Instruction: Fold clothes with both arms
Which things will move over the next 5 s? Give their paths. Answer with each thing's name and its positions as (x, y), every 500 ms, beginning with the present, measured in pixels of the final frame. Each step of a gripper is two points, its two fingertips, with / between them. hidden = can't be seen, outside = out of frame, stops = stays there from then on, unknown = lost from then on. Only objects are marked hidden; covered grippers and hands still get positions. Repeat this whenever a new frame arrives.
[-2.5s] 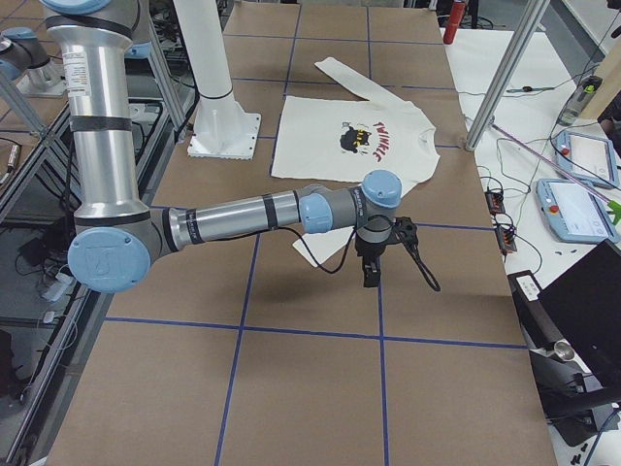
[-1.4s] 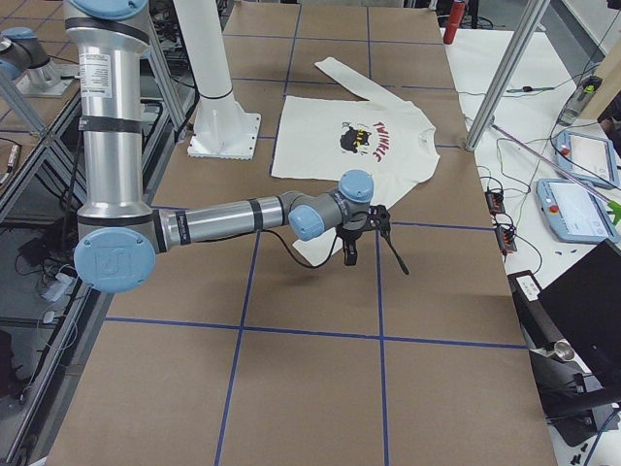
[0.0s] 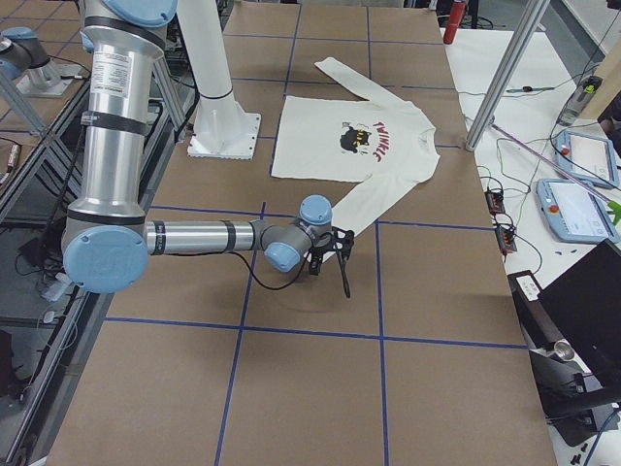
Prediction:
robot's left gripper: outside outside outside outside outside outside outside (348, 3)/(343, 7) (347, 21)/(344, 25) (341, 42)/(339, 48) (338, 51)/(336, 57)
robot's right gripper: (322, 249)/(317, 270) (321, 255)/(318, 265) (322, 241)/(322, 242) (355, 167)/(355, 167) (393, 92)/(393, 93) (378, 82)/(378, 83) (370, 71)/(365, 80) (381, 68)/(370, 87) (391, 106)/(379, 126) (402, 152)/(394, 175) (400, 168)/(393, 192)

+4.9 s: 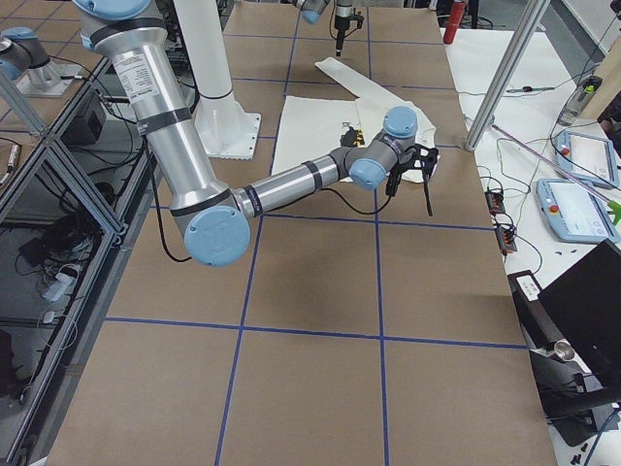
robot's left gripper: (339, 50)/(337, 56) (335, 55)/(333, 61) (333, 57)/(331, 61) (331, 60)/(331, 60) (328, 58)/(328, 58) (352, 65)/(352, 65) (387, 99)/(387, 99) (384, 136)/(385, 136) (383, 130)/(388, 130) (377, 87)/(381, 86) (370, 72)/(373, 71)
robot's right gripper: (401, 167)/(393, 192) (399, 168)/(392, 193) (399, 167)/(391, 191) (399, 167)/(391, 191) (398, 167)/(391, 191) (398, 171)/(390, 195) (396, 174)/(387, 199) (395, 172)/(387, 197) (393, 168)/(385, 193) (359, 148)/(349, 170) (302, 150)/(292, 169)

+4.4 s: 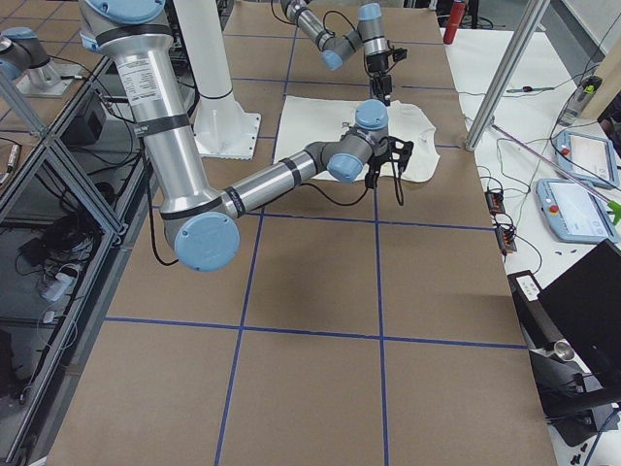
robot's left gripper: (380, 97)/(385, 96) (371, 74)/(374, 73) (368, 70)/(371, 69) (367, 68)/(370, 67) (367, 68)/(370, 67) (361, 69)/(363, 68) (317, 88)/(320, 90) (292, 98)/(295, 102) (287, 97)/(290, 102) (286, 94)/(289, 100) (286, 97)/(286, 98)
robot's right gripper: (373, 155)/(364, 178) (313, 147)/(303, 167) (286, 156)/(275, 173) (283, 163)/(274, 177) (280, 173)/(277, 176) (278, 169)/(278, 169) (277, 160)/(277, 160) stops

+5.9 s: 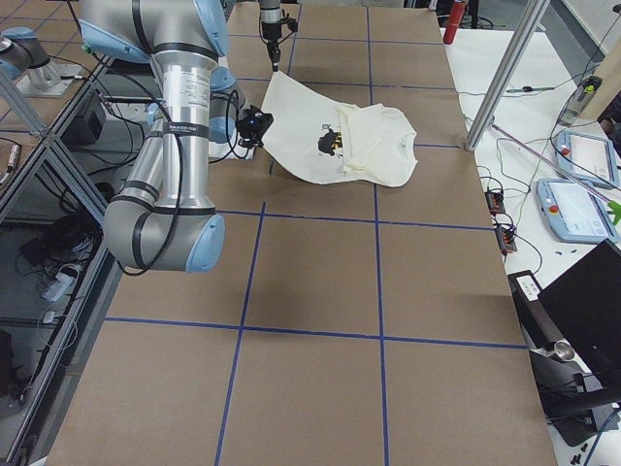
white long-sleeve printed shirt: (338, 137) (352, 140) (365, 143) (367, 143) stops
robot's left gripper: (275, 72)/(275, 72) (320, 79)/(320, 79) (363, 81)/(363, 82) (381, 94)/(381, 94) (383, 97)/(383, 97) (385, 97)/(386, 98) (386, 93)/(389, 96) (387, 89)/(389, 92) (388, 87)/(390, 89) stops
robot's right gripper: (261, 146)/(261, 146) (308, 135)/(308, 135) (361, 152)/(361, 153) (391, 165)/(390, 165) (398, 169)/(397, 169) (399, 174)/(399, 175) (404, 170)/(398, 180) (386, 157)/(375, 176) (357, 162)/(344, 180) (341, 169)/(328, 185) (336, 175)/(325, 187)

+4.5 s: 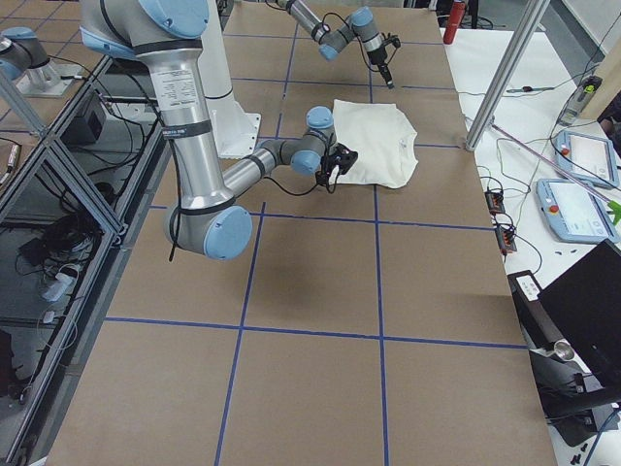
white long-sleeve printed shirt: (371, 144) (371, 144) (370, 144) (370, 144) (342, 153) (313, 162) (300, 166) (300, 166) (301, 165) (302, 164) (325, 154)
robot's left gripper: (389, 85)/(391, 88) (391, 83)/(393, 86) (392, 81)/(394, 83) (391, 79)/(393, 82) (383, 75)/(384, 77) (356, 78)/(359, 77) (324, 100)/(331, 101) (309, 115)/(315, 118) (312, 118)/(317, 122) (320, 119)/(320, 119) (359, 106)/(360, 106)
robot's right gripper: (341, 169)/(328, 185) (335, 175)/(325, 187) (329, 179)/(328, 181) (324, 172)/(323, 173) (267, 150)/(267, 150) (234, 148)/(229, 155) (274, 143)/(261, 162) (296, 146)/(283, 165) (297, 147)/(284, 166) (298, 147)/(284, 166) (301, 139)/(288, 158)

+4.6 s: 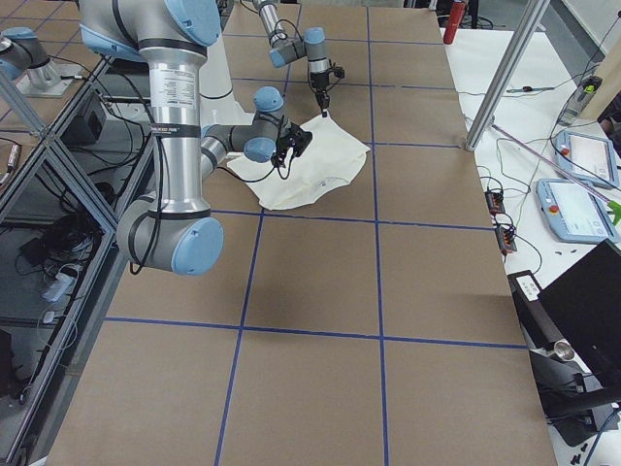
white long-sleeve printed shirt: (303, 163) (335, 150) (355, 141) stops
robot's left gripper: (327, 116)/(327, 116) (374, 104)/(374, 104) (405, 109)/(405, 109) (401, 103)/(404, 105) (397, 100)/(400, 102) (396, 100)/(399, 102) (396, 100)/(399, 102) (394, 101)/(397, 103) (358, 100)/(361, 101) (318, 102)/(322, 103) (300, 108)/(304, 111)
robot's right gripper: (298, 147)/(284, 166) (303, 134)/(290, 154) (308, 131)/(296, 151) (313, 140)/(301, 158) (310, 146)/(297, 163) (309, 148)/(297, 163) (305, 153)/(300, 160) (302, 154)/(302, 154) (301, 147)/(301, 148) stops

